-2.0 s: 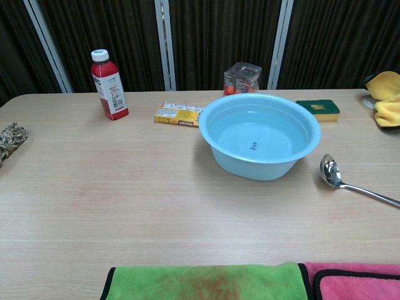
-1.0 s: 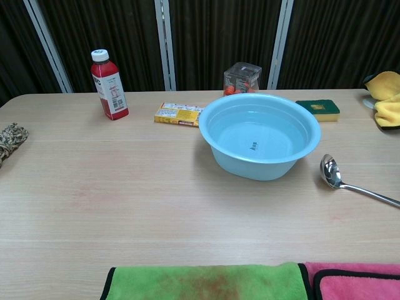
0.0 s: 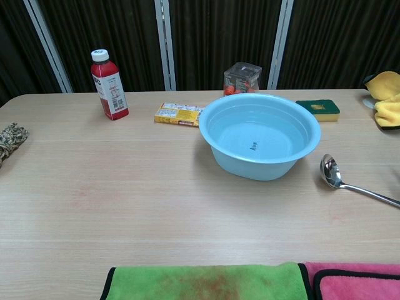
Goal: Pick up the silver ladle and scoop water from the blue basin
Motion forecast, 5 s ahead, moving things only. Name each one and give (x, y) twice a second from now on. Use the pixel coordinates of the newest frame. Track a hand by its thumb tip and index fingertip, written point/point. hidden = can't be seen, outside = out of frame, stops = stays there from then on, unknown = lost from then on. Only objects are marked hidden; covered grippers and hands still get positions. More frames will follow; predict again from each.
silver ladle: (369, 191) (369, 191) (367, 192) (368, 192) (368, 192) (378, 201) (384, 204) (391, 204) (397, 210) hidden hidden
right robot hand: outside (399, 214)/(391, 189) (388, 217)/(377, 193) (388, 212)/(378, 194) (394, 211)/(387, 198) (399, 213)/(396, 206) (399, 205)/(399, 197) outside outside outside outside

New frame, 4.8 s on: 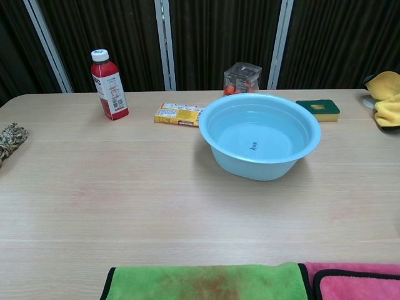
silver ladle: hidden hidden hidden hidden (396, 137) (386, 119) (361, 93) (328, 99) (304, 111) (296, 121) (286, 135)
right robot hand: outside outside outside outside outside outside (399, 74)/(396, 67) (366, 88)/(360, 81) (331, 105)/(326, 100) (314, 118)/(311, 112) (302, 134)/(299, 127)

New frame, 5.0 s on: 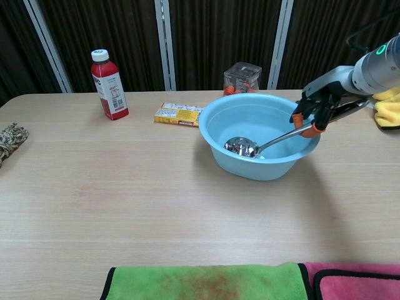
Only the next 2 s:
silver ladle: (286, 135) (288, 138) (298, 132) (308, 124) (317, 112)
right robot hand: (302, 134)/(299, 127) (300, 138)/(298, 132) (314, 129)/(311, 123) (328, 118)/(325, 111) (344, 102)/(340, 95)

